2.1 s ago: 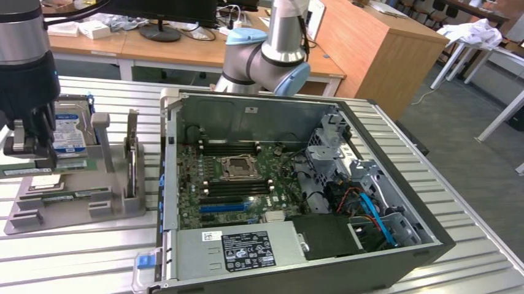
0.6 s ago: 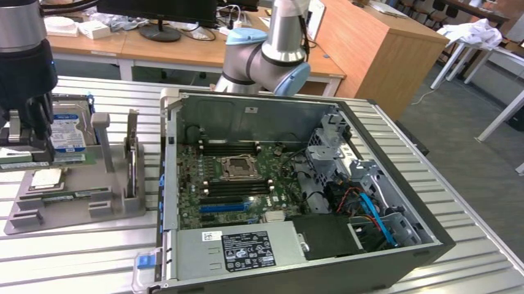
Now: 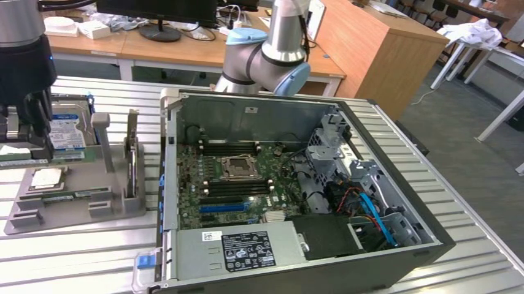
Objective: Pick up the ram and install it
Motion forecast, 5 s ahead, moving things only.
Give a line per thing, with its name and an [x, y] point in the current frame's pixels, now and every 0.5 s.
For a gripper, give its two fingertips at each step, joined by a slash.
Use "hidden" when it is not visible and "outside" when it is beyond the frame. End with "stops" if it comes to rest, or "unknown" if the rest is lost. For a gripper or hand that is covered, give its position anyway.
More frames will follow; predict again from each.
green RAM stick: [40, 158] [39, 156] [38, 154] [37, 152] [35, 149] [34, 147] [33, 144] [32, 142] [31, 139] [29, 136] [28, 132]
gripper: [45, 156]/[45, 157] [44, 154]/[44, 154] [43, 152]/[43, 152] [42, 149]/[42, 150] [41, 147]/[41, 147] [40, 144]/[40, 144] [39, 141]/[39, 142] [38, 138]/[38, 139] [36, 135]/[36, 135] [35, 131]/[35, 132] [34, 128]/[33, 129]

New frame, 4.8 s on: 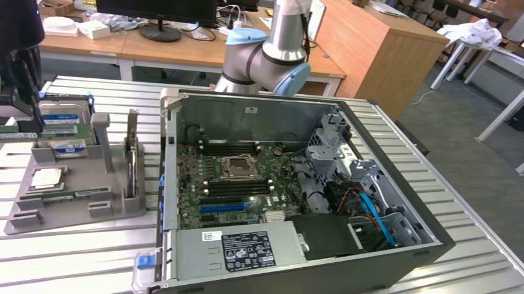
green RAM stick: [29, 134] [28, 130] [27, 127] [27, 125] [27, 124] [34, 124] [40, 124] [46, 124] [53, 124] [59, 125] [63, 125]
gripper: [34, 129]/[34, 130] [33, 126]/[33, 126] [31, 122]/[31, 122] [31, 120]/[30, 120] [31, 120]/[30, 120] [35, 120]/[35, 120] [42, 120]/[42, 121] [50, 120]/[50, 121] [59, 120]/[58, 121] [66, 121]/[66, 121] [71, 121]/[71, 121]

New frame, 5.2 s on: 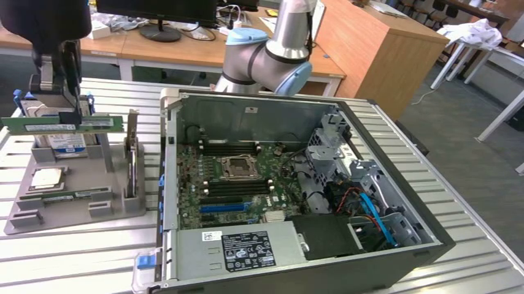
green RAM stick: [65, 125] [68, 125] [73, 125] [77, 125] [82, 125] [87, 125] [92, 126] [98, 126] [104, 126] [110, 126] [115, 126]
gripper: [72, 121]/[72, 122] [75, 121]/[75, 122] [80, 121]/[80, 122] [84, 121]/[84, 122] [89, 121]/[89, 122] [95, 121]/[94, 122] [100, 122]/[100, 122] [105, 122]/[105, 122] [111, 122]/[111, 123] [117, 122]/[117, 123] [123, 122]/[123, 123]

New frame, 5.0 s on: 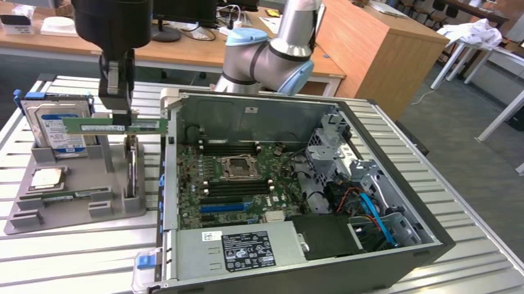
green RAM stick: [115, 126] [121, 126] [126, 126] [131, 126] [136, 127] [141, 127] [147, 127] [152, 127] [156, 127] [161, 127] [166, 127]
gripper: [123, 122]/[123, 123] [128, 122]/[128, 123] [133, 123]/[133, 123] [138, 123]/[138, 123] [143, 123]/[143, 123] [148, 123]/[148, 124] [153, 123]/[153, 124] [158, 123]/[158, 124] [162, 123]/[162, 124] [167, 123]/[167, 124] [172, 124]/[172, 124]

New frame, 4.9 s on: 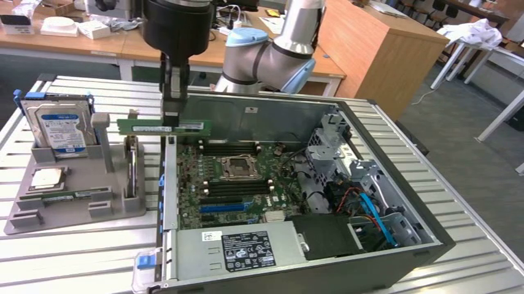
green RAM stick: [165, 127] [169, 127] [173, 127] [177, 127] [181, 128] [185, 128] [189, 128] [194, 128] [200, 128] [205, 128] [210, 128]
gripper: [171, 124]/[171, 124] [175, 124]/[175, 124] [179, 124]/[179, 124] [183, 124]/[183, 125] [187, 124]/[187, 125] [191, 124]/[191, 125] [195, 124]/[195, 125] [200, 124]/[200, 125] [205, 125]/[206, 125] [211, 125]/[211, 125] [216, 125]/[216, 126]

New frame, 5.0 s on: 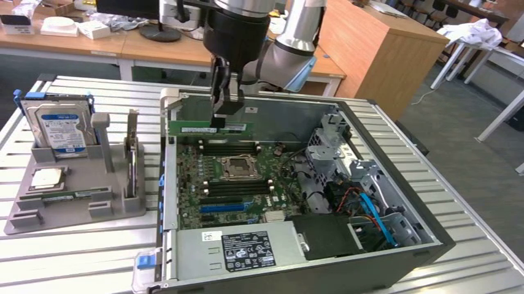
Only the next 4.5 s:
green RAM stick: [210, 128] [216, 129] [222, 129] [228, 129] [234, 129] [240, 129] [247, 130] [253, 130] [259, 130] [265, 131]
gripper: [216, 125]/[216, 126] [222, 125]/[222, 126] [227, 125]/[228, 126] [234, 126]/[234, 126] [240, 126]/[240, 126] [247, 126]/[247, 127] [253, 126]/[253, 127] [259, 126]/[259, 127] [265, 127]/[265, 127] [270, 127]/[270, 127]

